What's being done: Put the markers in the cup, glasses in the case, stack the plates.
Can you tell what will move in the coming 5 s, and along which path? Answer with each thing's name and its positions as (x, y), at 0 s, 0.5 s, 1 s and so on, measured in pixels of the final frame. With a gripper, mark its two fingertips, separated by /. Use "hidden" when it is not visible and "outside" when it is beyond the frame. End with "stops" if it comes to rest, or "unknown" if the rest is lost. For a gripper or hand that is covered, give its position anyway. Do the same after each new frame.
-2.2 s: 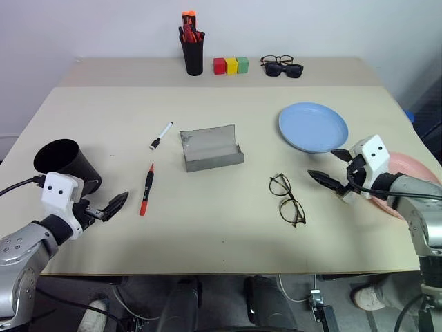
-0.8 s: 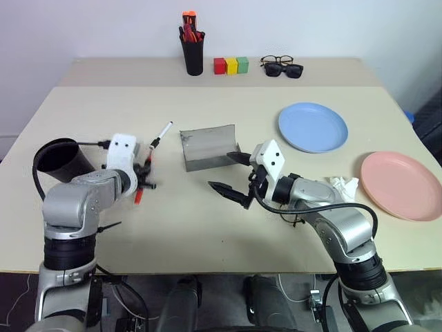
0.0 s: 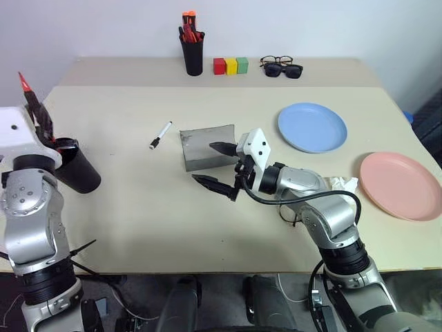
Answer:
red and black marker: (36, 108) (52, 158) (47, 176) (47, 176) hidden hidden hidden (47, 176) stops
white marker with black cap: (161, 136) (157, 136) (155, 135) (98, 109) (20, 89) (61, 129) (99, 154) hidden hidden hidden hidden
black cup: (66, 167) (62, 167) (59, 168) (61, 168) (64, 167) (64, 167) (63, 167) (61, 167) (59, 168) stops
left gripper: (41, 104)/(33, 105) (115, 127)/(83, 131) (158, 141)/(144, 139) (100, 111)/(93, 112) (26, 91)/(18, 93) (53, 116)/(20, 125) (83, 121)/(23, 136) (115, 147)/(80, 147) (116, 157)/(85, 158) (119, 156)/(89, 160) (126, 150)/(101, 153)
right gripper: (191, 175)/(209, 145) (192, 173)/(210, 143) (194, 171)/(212, 141) (196, 170)/(215, 141) (192, 167)/(211, 138) (187, 164)/(205, 134) (190, 164)/(208, 135) stops

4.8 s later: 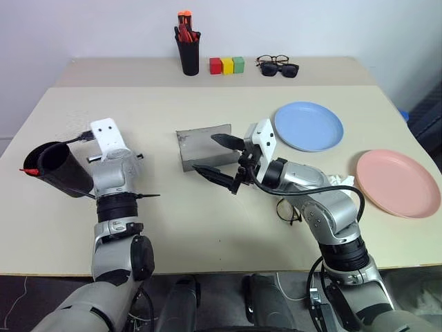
white marker with black cap: hidden (107, 152) hidden hidden (43, 64) (26, 127) (37, 138) hidden hidden hidden hidden
grey glasses case: (211, 149) (211, 149) (211, 149) (211, 149) (211, 149) (211, 149) (211, 149) (210, 149) (208, 148) (211, 159) (217, 176)
left gripper: (124, 154)/(97, 156) (129, 145)/(107, 147) (121, 148)/(97, 151) (113, 152)/(105, 154) (51, 74)/(43, 77) (32, 133)/(25, 136) (46, 140)/(30, 145) (72, 132)/(29, 142) (173, 157)/(155, 151) (213, 179)/(209, 170) (216, 197)/(214, 183)
right gripper: (192, 165)/(211, 136) (193, 165)/(211, 136) (191, 166)/(210, 137) (193, 166)/(213, 138) (198, 164)/(215, 136) (192, 168)/(209, 138) (191, 170)/(207, 139) (196, 171)/(212, 140) (223, 176)/(240, 146) (259, 194)/(280, 169) (282, 207)/(304, 190)

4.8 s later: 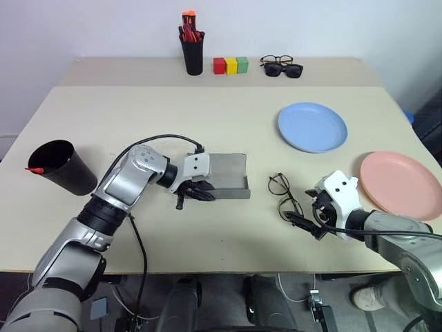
grey glasses case: (217, 176) (217, 176) (213, 177) (216, 179) (220, 181) (215, 182) (214, 189) (215, 192) stops
thin-framed eyeglasses: (287, 200) (286, 199) (261, 166) (240, 171) (220, 187) (215, 188) hidden hidden hidden hidden hidden
blue plate: (311, 127) (311, 127) (311, 127) (311, 127) (311, 127) (311, 127) (311, 127) (315, 125) (370, 126) (401, 172) (409, 186)
left gripper: (215, 199)/(214, 189) (218, 195)/(213, 174) (189, 185)/(178, 168) (183, 164)/(174, 153) (183, 140)/(178, 136) (212, 148)/(206, 142) (212, 177)/(209, 170) (214, 173)/(210, 166) (246, 164)/(242, 157) (262, 170)/(259, 162) (254, 168)/(250, 161)
right gripper: (282, 212)/(305, 192) (282, 198)/(301, 187) (261, 164)/(266, 159) (239, 165)/(242, 154) (218, 176)/(220, 154) (247, 176)/(256, 155) (277, 162)/(291, 146) (299, 151)/(309, 140) (354, 158)/(359, 149) (375, 189)/(381, 180) (371, 199)/(381, 184)

